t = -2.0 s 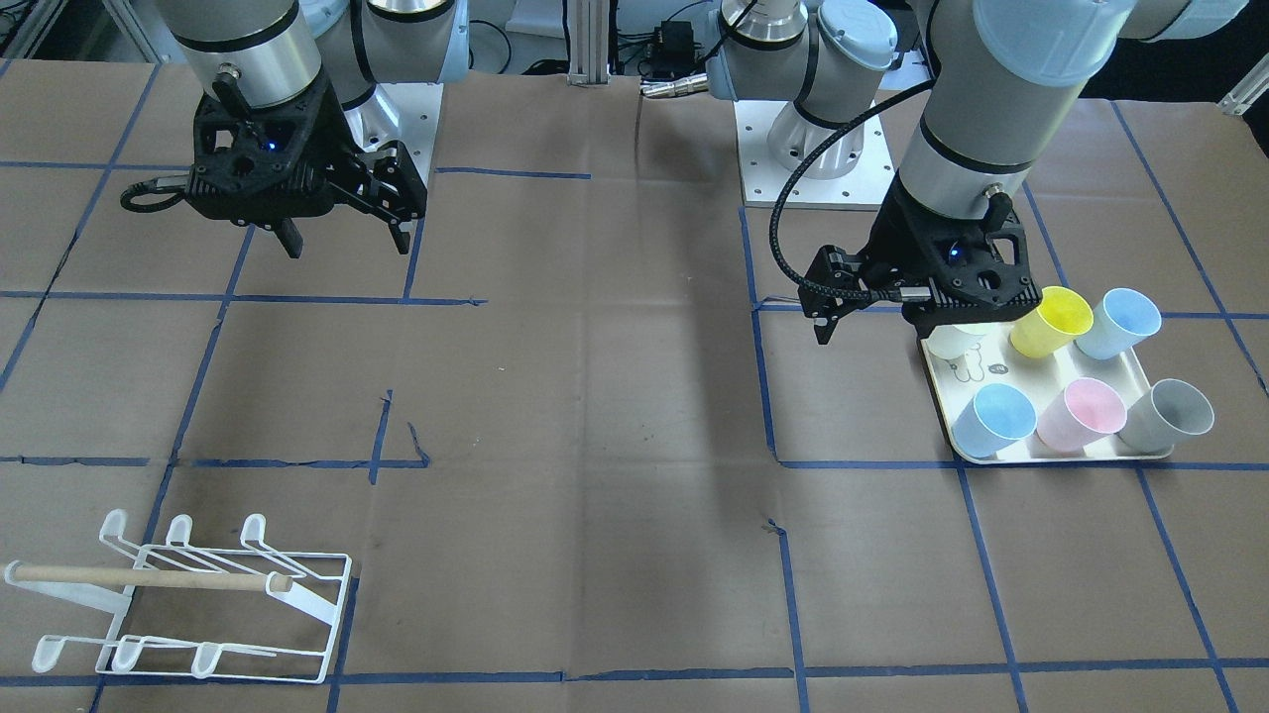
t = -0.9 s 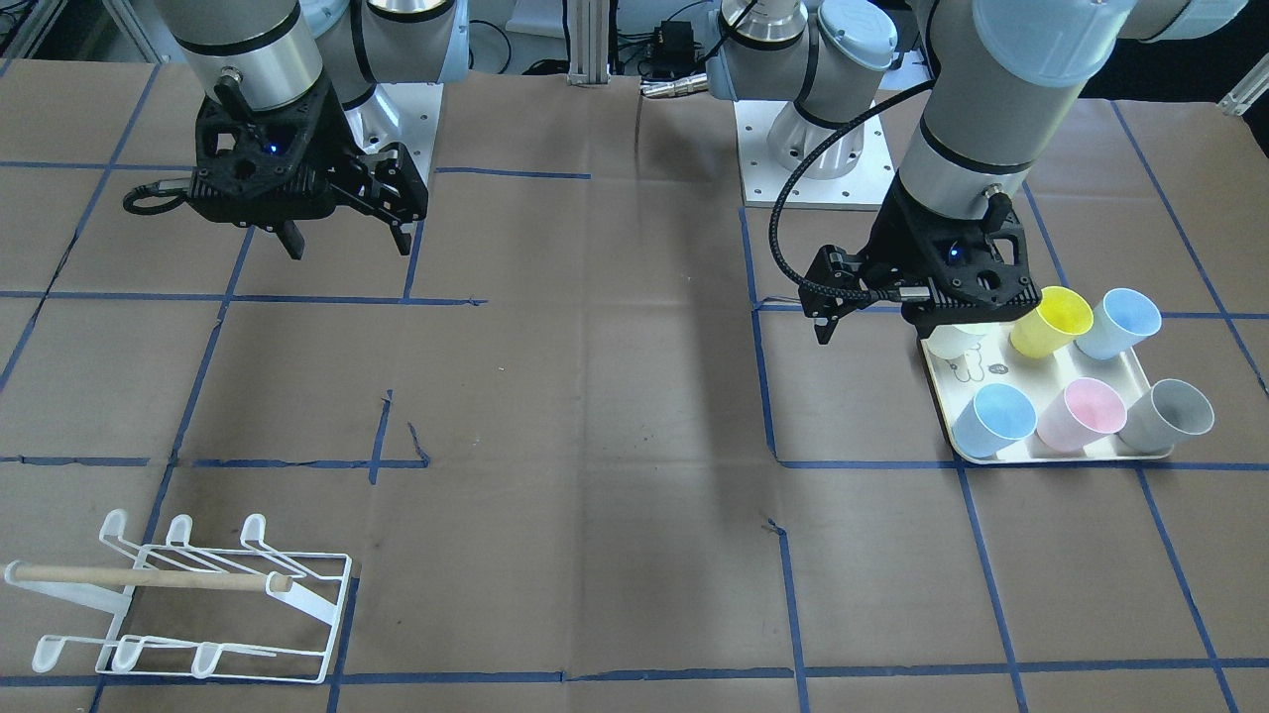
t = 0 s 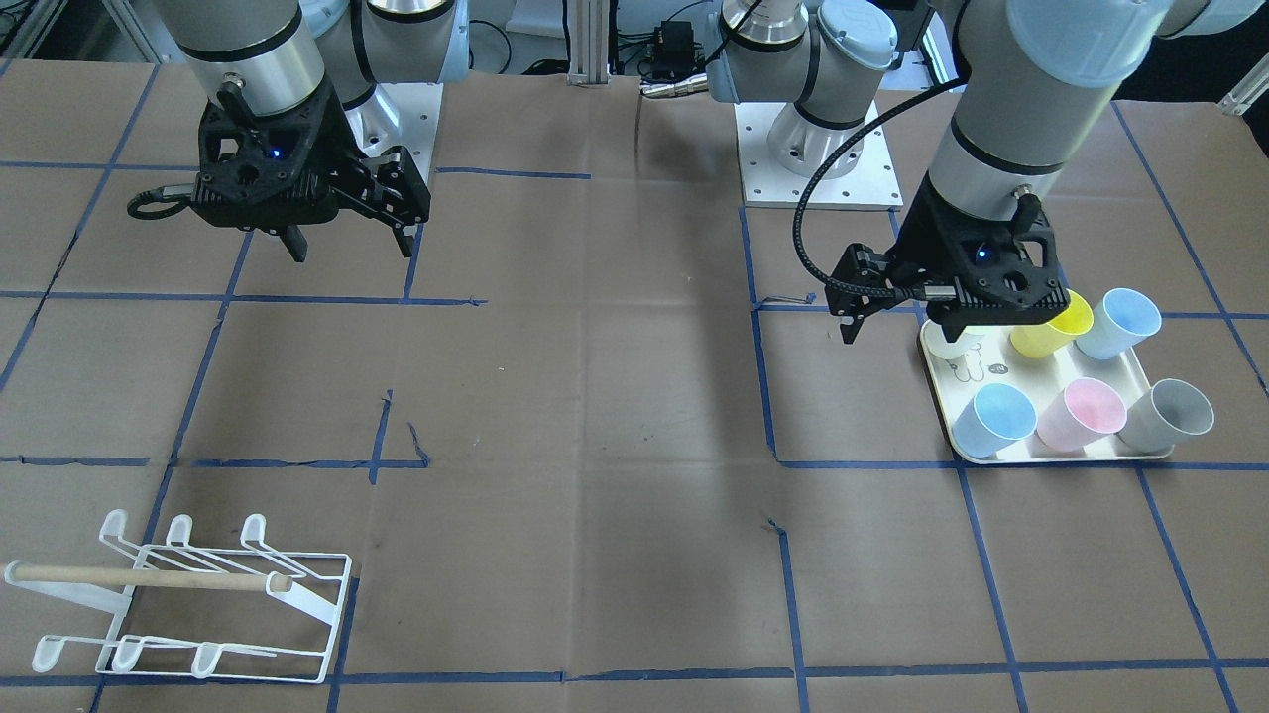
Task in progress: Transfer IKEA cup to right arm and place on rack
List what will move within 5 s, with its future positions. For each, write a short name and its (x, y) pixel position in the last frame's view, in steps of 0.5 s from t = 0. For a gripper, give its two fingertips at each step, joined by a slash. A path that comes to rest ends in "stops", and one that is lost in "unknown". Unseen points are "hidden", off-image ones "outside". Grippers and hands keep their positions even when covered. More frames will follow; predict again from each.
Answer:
light blue cup: (993, 420) (993, 420) (993, 420) (993, 420) (993, 420) (993, 420) (993, 420) (997, 425) (1045, 423) (1106, 420) (1016, 443)
robot's left gripper: (989, 341)/(897, 342) (1089, 345)/(1002, 347) (1093, 357)/(1011, 360) (1045, 390)/(970, 392) (1014, 401)/(944, 403) (1002, 412)/(935, 413) (989, 418)/(947, 418) (984, 418)/(981, 418) (1037, 407)/(1035, 407) (1083, 402)/(1081, 402) (1050, 417)/(1047, 417)
robot's right gripper: (407, 251)/(311, 256) (408, 255)/(312, 260) (413, 290)/(315, 298) (465, 329)/(374, 351) (508, 340)/(433, 365) (512, 333)/(478, 349) (510, 306)/(495, 330) (509, 279)/(507, 318) (506, 281)/(506, 320) (506, 283)/(505, 321) (508, 298)/(507, 332)

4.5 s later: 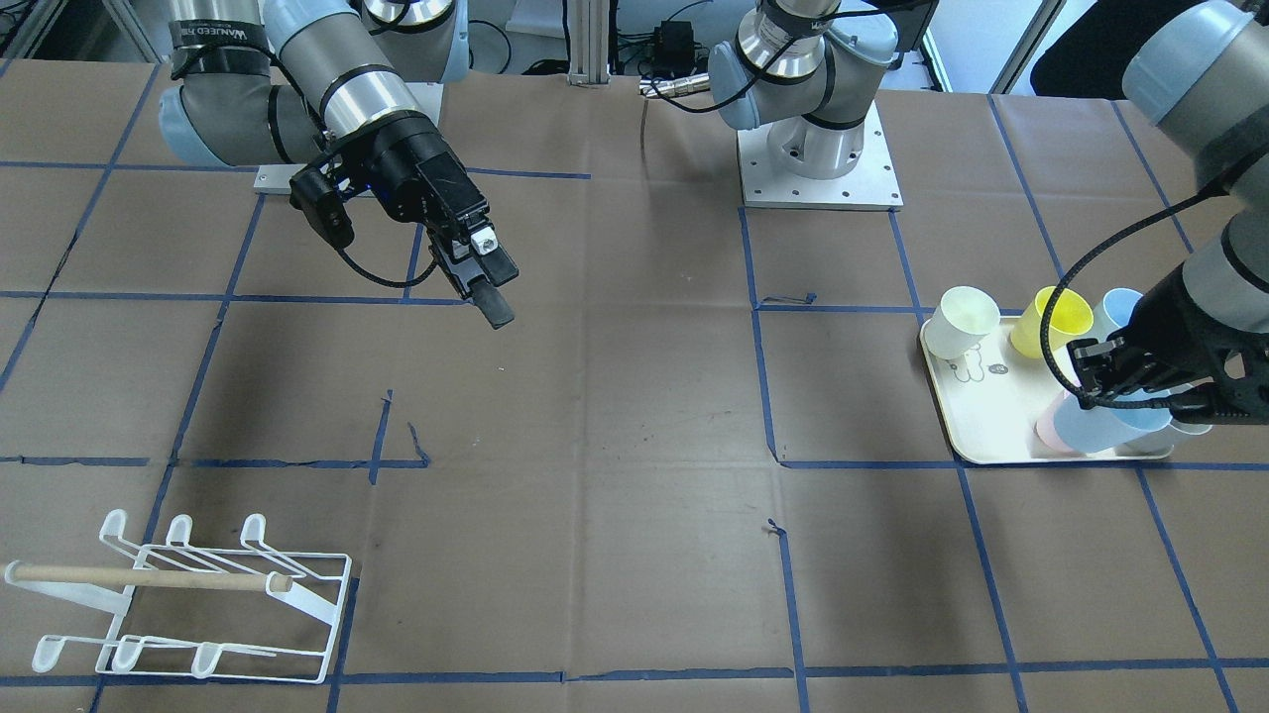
light blue cup: (1106, 420) (1015, 443) (923, 466) (831, 489) (742, 445) (653, 400) (564, 355) stops
robot's left gripper: (1083, 402)/(1080, 402) (1049, 418)/(1047, 417) (954, 428)/(952, 426) (780, 430)/(777, 428) (657, 392)/(654, 389) (567, 329)/(565, 327) (558, 311)/(556, 309) stops
robot's right gripper: (506, 283)/(506, 322) (508, 298)/(507, 332) (507, 298)/(506, 333) (507, 296)/(506, 331) (507, 298)/(506, 332) (506, 299)/(506, 332) (490, 331)/(496, 349) (497, 336)/(508, 349) (519, 338)/(529, 348) (547, 352)/(551, 358) (567, 368)/(568, 372)

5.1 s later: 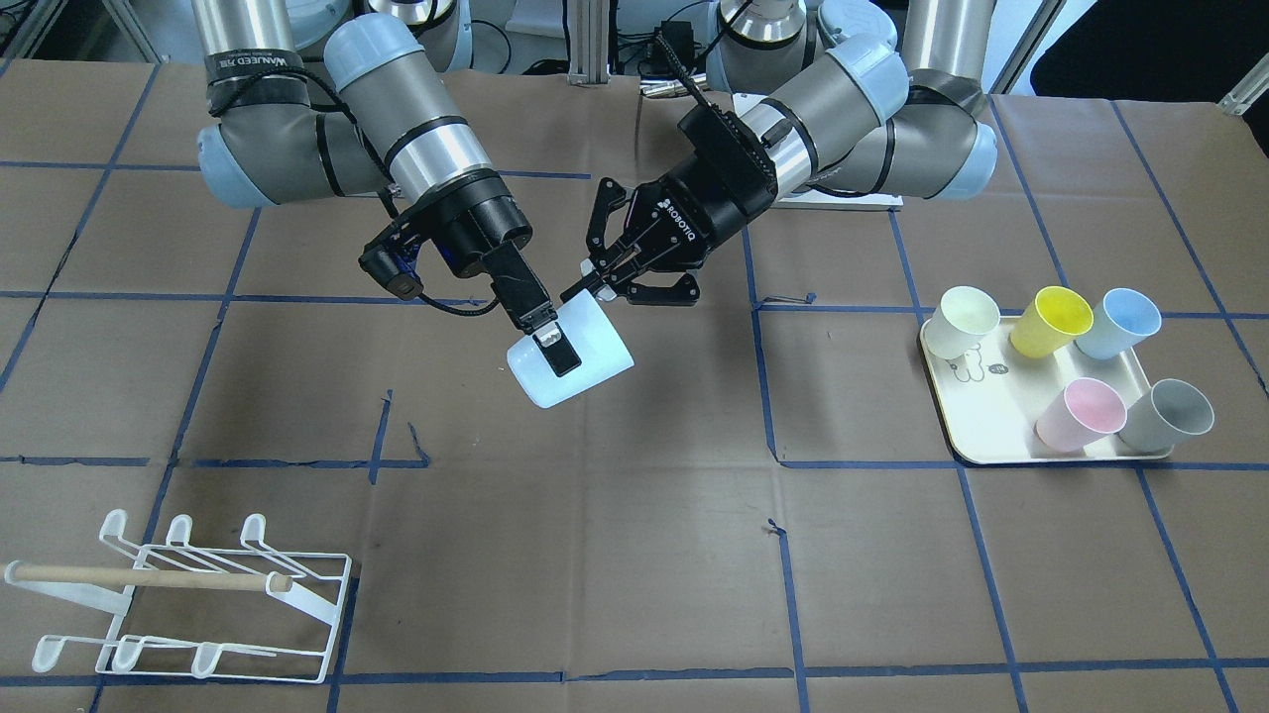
light blue cup: (569, 351) (569, 348) (569, 346) (566, 348) (556, 358) (528, 375) (428, 421) (335, 476) (254, 542) (172, 609) (155, 639)
robot's left gripper: (565, 307)/(563, 305) (565, 306)/(563, 304) (565, 307)/(563, 304) (590, 330)/(552, 282) (646, 338)/(581, 262) (792, 339)/(716, 274) (927, 401)/(843, 366) (945, 347)/(852, 338) (929, 287)/(835, 287) (947, 253)/(856, 254) (991, 240)/(910, 237)
robot's right gripper: (568, 369)/(569, 373) (570, 372)/(571, 375) (575, 374)/(575, 377) (575, 372)/(575, 376) (573, 374)/(573, 377) (537, 402)/(542, 406) (447, 436)/(443, 452) (353, 493)/(317, 512) (261, 570)/(189, 583) (189, 645)/(96, 653) (196, 667)/(107, 672)

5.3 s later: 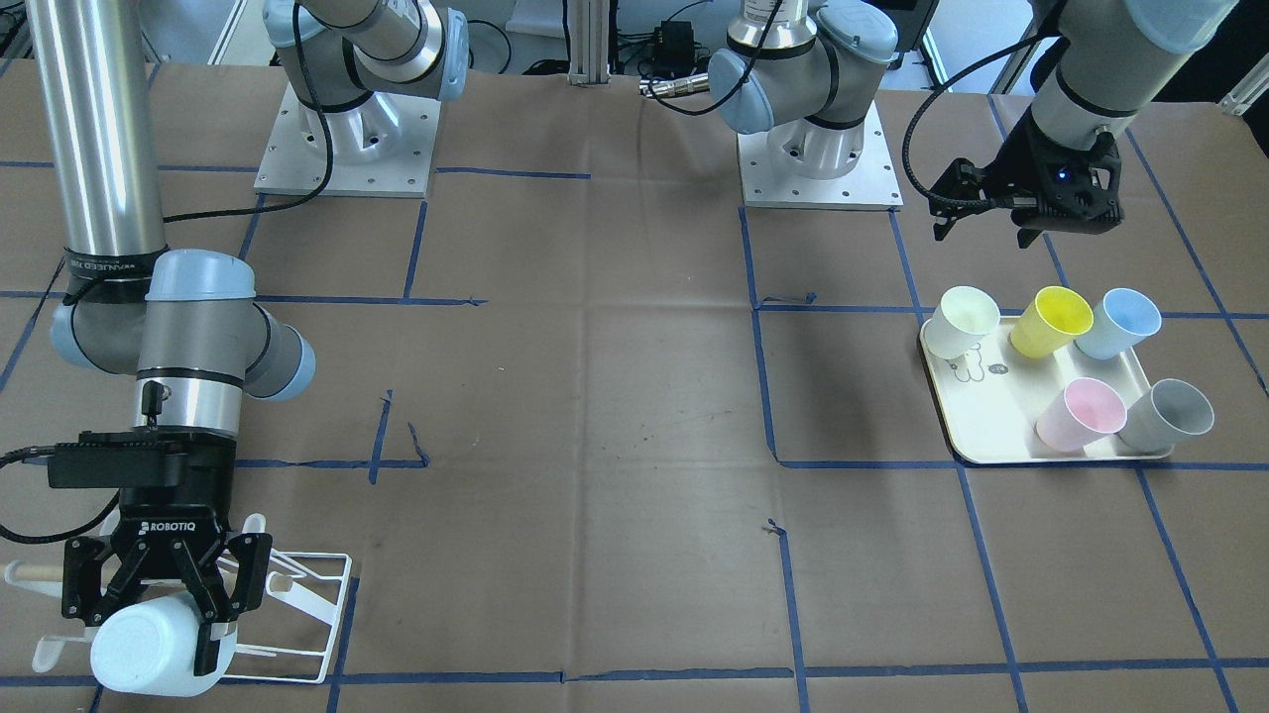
light blue cup: (161, 646) (173, 650) (184, 655) (196, 660) (219, 661) stops
white cup: (960, 323) (960, 323) (960, 323) (960, 323) (963, 325) (989, 321) (1020, 334) (1048, 392) (1077, 450) (996, 451) (838, 413)
robot's left gripper: (1013, 243)/(937, 237) (1010, 272)/(939, 264) (987, 305)/(922, 298) (979, 322)/(920, 318) (974, 320)/(930, 318) (960, 318)/(958, 318) (1006, 296)/(1004, 295) (1098, 307)/(1095, 306) (1113, 385)/(1110, 384) (957, 461)/(955, 459) (799, 413)/(797, 410)
robot's right gripper: (200, 672)/(113, 676) (207, 679)/(121, 683) (211, 687)/(126, 691) (221, 684)/(126, 688) (226, 677)/(111, 682) (217, 650)/(90, 659) (287, 533)/(163, 551) (387, 425)/(296, 458) (432, 365)/(378, 406) (451, 319)/(423, 363) (446, 318)/(441, 358)

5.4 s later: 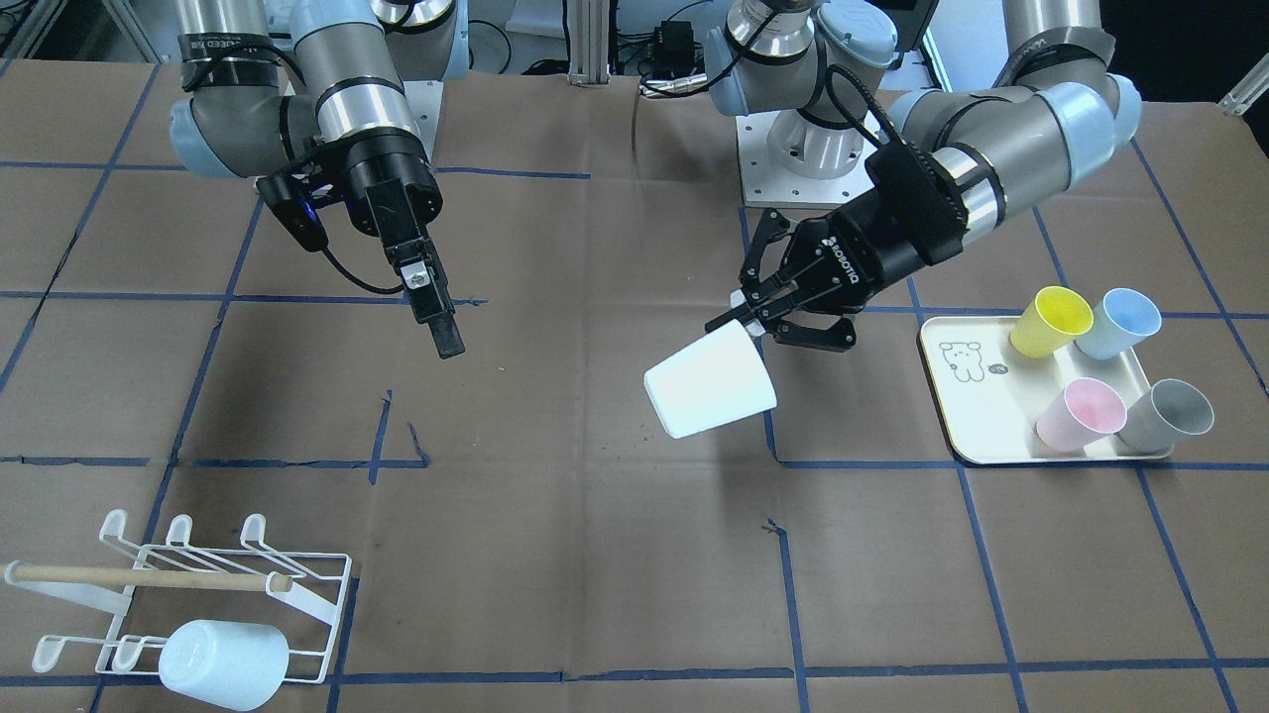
white cup: (710, 382) (658, 352) (631, 335) stops
robot's left gripper: (707, 337)/(705, 334) (642, 295)/(641, 293) (631, 293)/(630, 290) (629, 290)/(628, 288) (629, 290)/(628, 288) (630, 290)/(628, 288) (630, 289)/(628, 287) (630, 289)/(628, 287) (630, 289)/(628, 286) (630, 288)/(628, 286) (635, 297)/(627, 279)
robot's right gripper: (432, 321)/(453, 353) (440, 331)/(468, 354) (507, 328)/(527, 339) (538, 329)/(551, 334) (563, 330)/(575, 330) (576, 337)/(586, 336) (587, 364)/(597, 359) (602, 363)/(608, 358) (613, 356)/(617, 352) (619, 359)/(622, 355) (622, 361)/(624, 358)

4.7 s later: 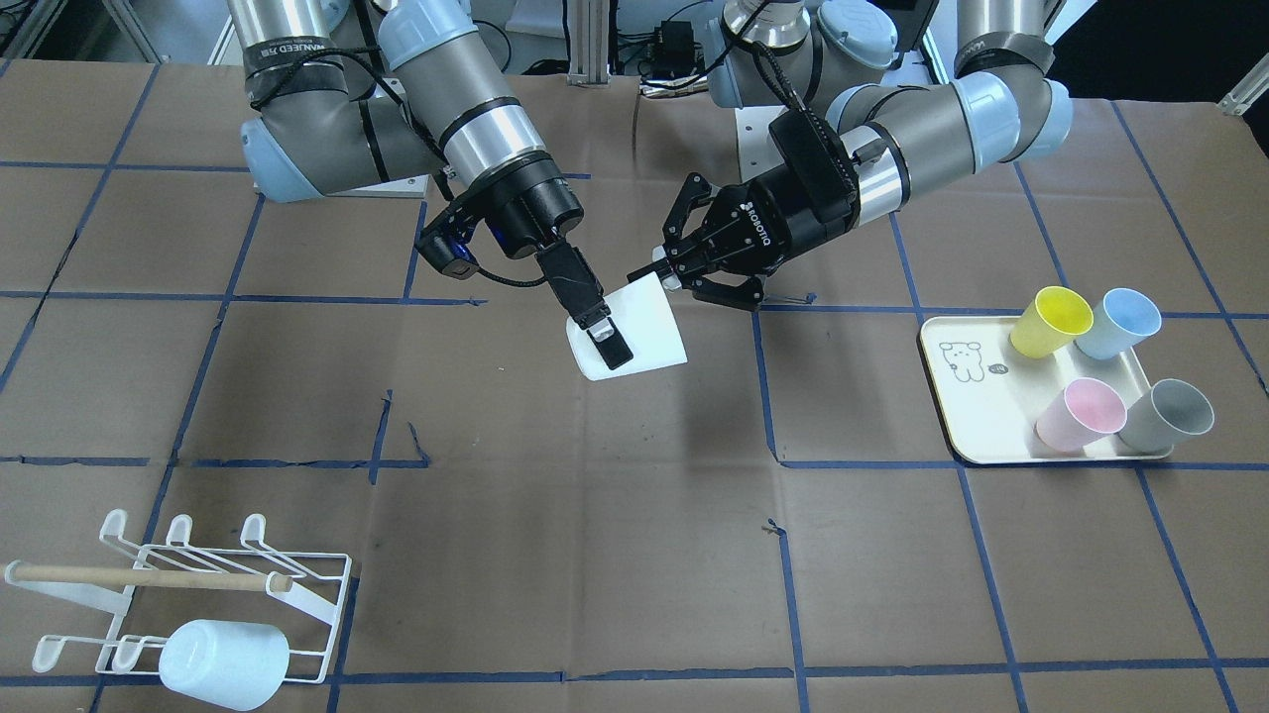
white cup: (627, 329) (628, 326) (617, 335) (595, 356) (462, 424) (333, 492) (216, 558) (99, 624) (39, 658) stops
robot's left gripper: (630, 288)/(628, 286) (645, 308)/(625, 268) (699, 333)/(650, 242) (844, 372)/(775, 290) (932, 421)/(845, 370) (928, 363)/(835, 354) (927, 282)/(837, 287) stops
robot's right gripper: (621, 361)/(623, 358) (623, 361)/(625, 358) (624, 361)/(626, 358) (586, 393)/(590, 390) (469, 462)/(461, 466) (330, 520)/(301, 525) (194, 581)/(130, 586) (57, 669)/outside (14, 691)/outside (3, 699)/outside (20, 692)/outside

